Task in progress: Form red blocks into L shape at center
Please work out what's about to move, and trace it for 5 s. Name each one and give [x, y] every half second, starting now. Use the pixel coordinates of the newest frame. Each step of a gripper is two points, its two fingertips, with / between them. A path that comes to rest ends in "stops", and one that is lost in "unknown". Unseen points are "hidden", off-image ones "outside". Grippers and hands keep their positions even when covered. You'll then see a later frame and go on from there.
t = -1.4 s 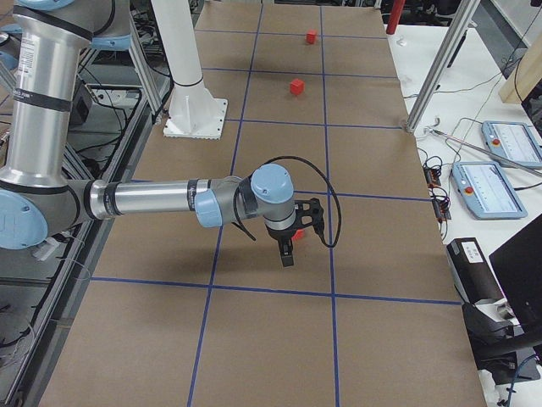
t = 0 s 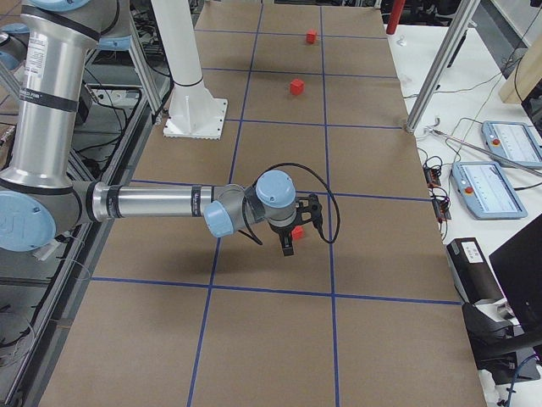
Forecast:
red cube block: [296, 231] [294, 231] [293, 231] [292, 231] [296, 205] [299, 177] [297, 153] [295, 128] [293, 111] [291, 115] [291, 116]
robot's right gripper: [284, 222]/[288, 249] [288, 211]/[294, 234] [294, 213]/[299, 234] [297, 217]/[302, 237] [294, 214]/[297, 226] [305, 170]/[305, 182] [309, 122]/[307, 132] [305, 105]/[301, 113] [299, 106]/[296, 114] [297, 110]/[294, 117] [296, 113]/[293, 120]

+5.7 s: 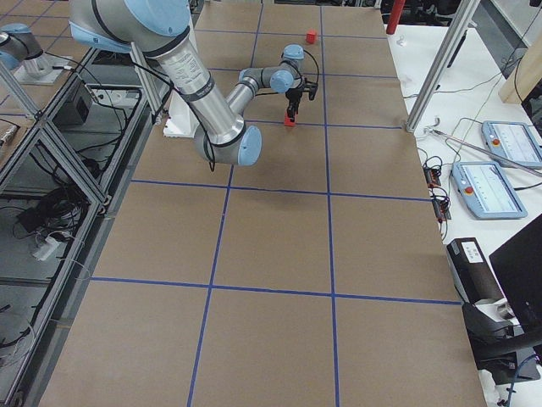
robot's left gripper: outside outside [296, 15]/[299, 19] [292, 53]/[301, 57] [296, 68]/[308, 73] [293, 77]/[304, 83] [291, 81]/[301, 87] [298, 87]/[303, 91] [309, 97]/[312, 102] [309, 109]/[310, 115] [304, 114]/[304, 121]
robot's right gripper: [295, 114]/[292, 121] [297, 110]/[293, 122] [300, 103]/[295, 117] [303, 112]/[299, 128] [303, 119]/[300, 135] [303, 120]/[300, 136] [303, 121]/[300, 137] [305, 126]/[302, 142] [307, 138]/[305, 154] stops

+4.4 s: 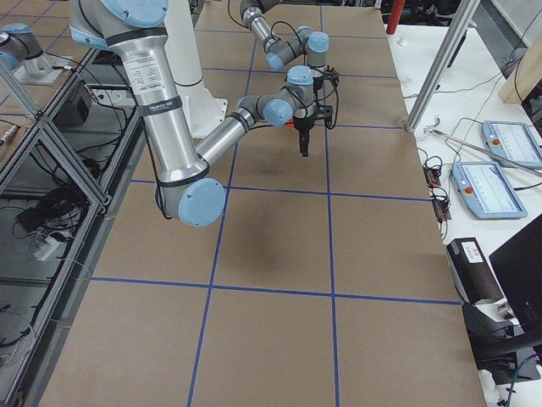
robot's left gripper: [310, 107]/[311, 113] [304, 114]/[305, 121] [303, 113]/[303, 120] [303, 114]/[301, 121] [302, 114]/[301, 121] [302, 114]/[300, 121] [302, 114]/[301, 121] [302, 113]/[301, 121] [302, 113]/[301, 121] [301, 112]/[300, 122] [304, 105]/[302, 118]

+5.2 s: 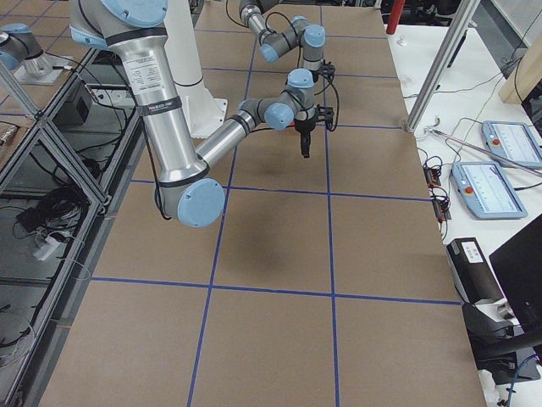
robot's left gripper: [306, 95]/[305, 107] [306, 59]/[305, 68] [312, 27]/[309, 35] [315, 17]/[309, 24] [313, 21]/[307, 28] [313, 24]/[308, 30] [315, 26]/[310, 33] [315, 28]/[311, 34] [316, 31]/[313, 35] [316, 24]/[316, 28] [312, 31]/[316, 36]
robot's right gripper: [308, 140]/[307, 157] [311, 142]/[310, 158] [314, 155]/[313, 173] [311, 181]/[311, 202] [307, 191]/[307, 213] stops

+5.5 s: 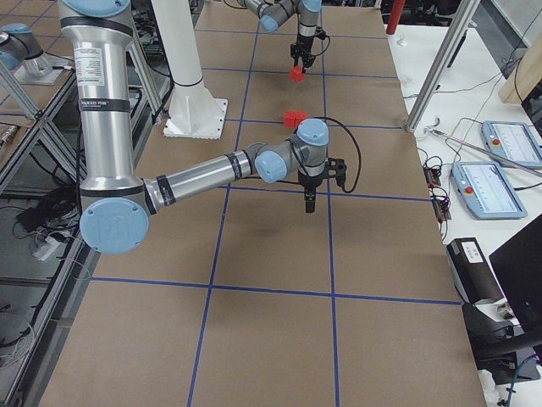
red cube block: [296, 74] [302, 89] [306, 104] [305, 106] [304, 109] stops
robot's left gripper: [296, 66]/[303, 71] [298, 88]/[307, 91] [303, 97]/[313, 99] [300, 101]/[310, 102] [298, 103]/[308, 104] stops

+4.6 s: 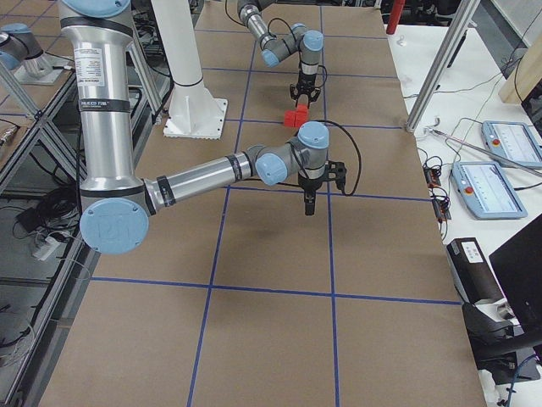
robot's left gripper: [297, 105]/[307, 107] [296, 105]/[307, 107] [293, 103]/[311, 105] [293, 102]/[311, 104] [291, 101]/[309, 104] [289, 100]/[307, 103] [286, 100]/[303, 104] [282, 100]/[300, 104] [280, 99]/[297, 103] [279, 99]/[296, 103] [276, 84]/[293, 90]

